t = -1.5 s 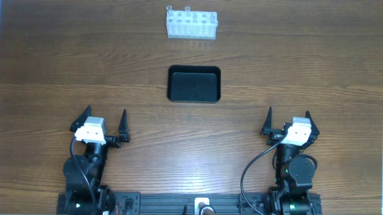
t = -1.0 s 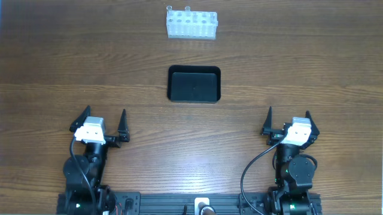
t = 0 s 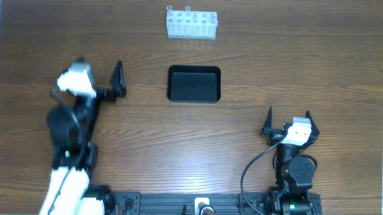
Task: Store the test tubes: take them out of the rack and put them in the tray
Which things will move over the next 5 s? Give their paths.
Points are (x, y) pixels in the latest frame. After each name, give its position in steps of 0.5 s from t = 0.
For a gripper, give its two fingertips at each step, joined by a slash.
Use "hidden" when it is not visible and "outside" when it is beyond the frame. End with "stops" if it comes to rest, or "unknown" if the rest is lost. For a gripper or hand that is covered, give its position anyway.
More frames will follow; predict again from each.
robot's left gripper: (84, 54)/(120, 59) (126, 6)/(158, 9) (145, 1)/(173, 1) (149, 4)/(176, 4) (154, 5)/(178, 5) (158, 4)/(177, 4) (164, 7)/(177, 7) (167, 6)/(175, 6) (169, 5)/(173, 5) (170, 4)/(173, 4) (170, 0)/(173, 0)

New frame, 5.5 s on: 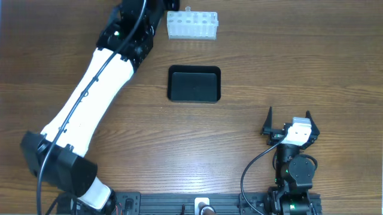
clear test tube: hidden (177, 65) (176, 76) (176, 82) (176, 85) (176, 85) stops
robot's left gripper: outside (176, 47)/(179, 47) (176, 63)/(179, 63) (176, 67)/(179, 67) (176, 70)/(179, 70) (173, 72)/(183, 71) (162, 16)/(180, 15) outside outside/(192, 1) outside/(193, 4) outside/(194, 5)

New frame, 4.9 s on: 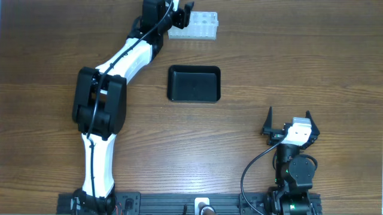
clear test tube: (188, 19) (188, 19) hidden hidden hidden hidden hidden hidden (183, 63) (185, 73) (182, 81)
robot's left gripper: outside/(194, 2) (178, 0)/(194, 7) (181, 1)/(193, 6) (186, 3)/(194, 7) (187, 4)/(193, 6) (188, 4)/(192, 6) (190, 4)/(192, 6) outside (181, 36)/(185, 37) (185, 58)/(188, 58) (183, 63)/(186, 63)

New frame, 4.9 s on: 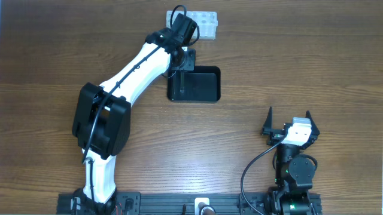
clear test tube: (183, 80) (182, 84) (186, 85) (190, 87) stops
robot's left gripper: (183, 63)/(186, 63) (182, 66)/(186, 66) (181, 67)/(187, 68) (173, 27)/(197, 28) outside (68, 61)/(106, 61) (83, 101)/(117, 102) (91, 107)/(122, 109) stops

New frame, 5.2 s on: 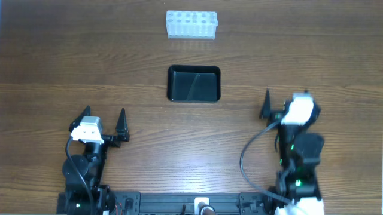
clear test tube: (195, 24) (195, 24) hidden hidden hidden hidden hidden hidden hidden hidden (191, 75)
robot's right gripper: (269, 86)/(304, 86) (208, 32)/(239, 24) (178, 18)/(208, 15) (174, 14)/(202, 13) (179, 11)/(202, 10) (184, 14)/(202, 14) (190, 14)/(197, 14) (193, 14)/(196, 14) outside (209, 12)/(211, 12) (191, 62)/(193, 63)

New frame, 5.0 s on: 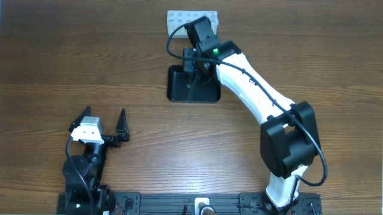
clear test tube: (193, 87) (202, 92) stops
clear test tube: (191, 75) (190, 85) (187, 86) stops
robot's right gripper: (191, 62)/(193, 63) (189, 70)/(193, 70) (186, 69)/(195, 70) outside (206, 15)/(235, 13) (207, 15)/(232, 13) (211, 13)/(226, 12) (210, 14)/(223, 13) (210, 15)/(219, 14) (213, 13)/(215, 13) outside

